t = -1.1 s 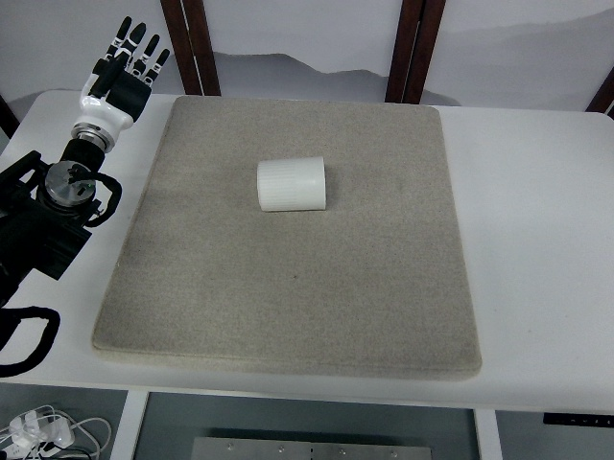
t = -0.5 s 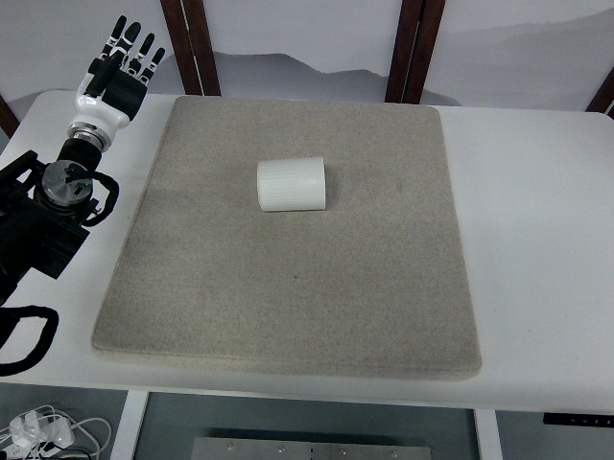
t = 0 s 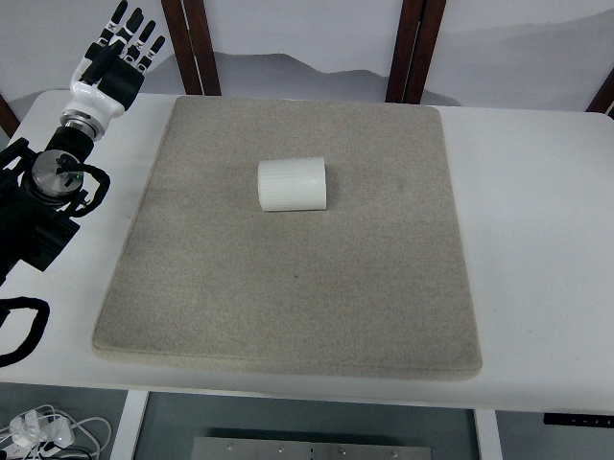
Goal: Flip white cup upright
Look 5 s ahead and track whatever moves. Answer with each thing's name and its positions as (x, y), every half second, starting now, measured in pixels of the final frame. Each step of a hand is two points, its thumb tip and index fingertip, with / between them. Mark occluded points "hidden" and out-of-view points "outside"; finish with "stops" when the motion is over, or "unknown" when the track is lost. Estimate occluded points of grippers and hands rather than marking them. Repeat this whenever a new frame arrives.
white cup: (292, 184) (292, 184) (292, 184) (292, 184) (292, 184) (292, 184) (291, 185) (288, 186) (287, 185) (274, 137) (260, 85)
black and white robot hand: (121, 43)/(125, 1) (147, 34)/(150, 1) (186, 94)/(205, 48) (225, 154)/(261, 96) (252, 184)/(293, 122) (270, 194)/(310, 135) (283, 202)/(321, 146) (289, 206)/(323, 154) (292, 206)/(323, 157) (275, 154)/(297, 99) (256, 98)/(269, 35)

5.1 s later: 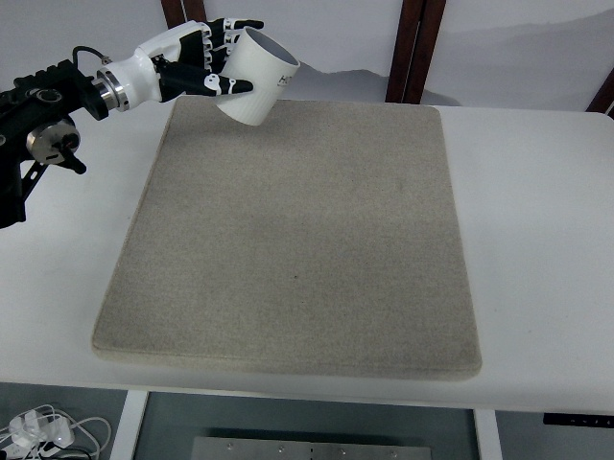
white cup: (257, 76) (238, 85) (230, 104) (239, 127) (249, 150) (249, 152) (243, 152) (243, 167) (225, 170) (222, 177) (223, 179)
black and white robot hand: (252, 87)/(264, 24) (233, 94)/(233, 33) (225, 112)/(221, 55) (234, 135)/(231, 80) (245, 157)/(244, 104) (246, 160)/(245, 107) (239, 160)/(239, 106) (237, 163)/(234, 102) (232, 156)/(228, 94) (205, 124)/(198, 59) (155, 67)/(129, 11)

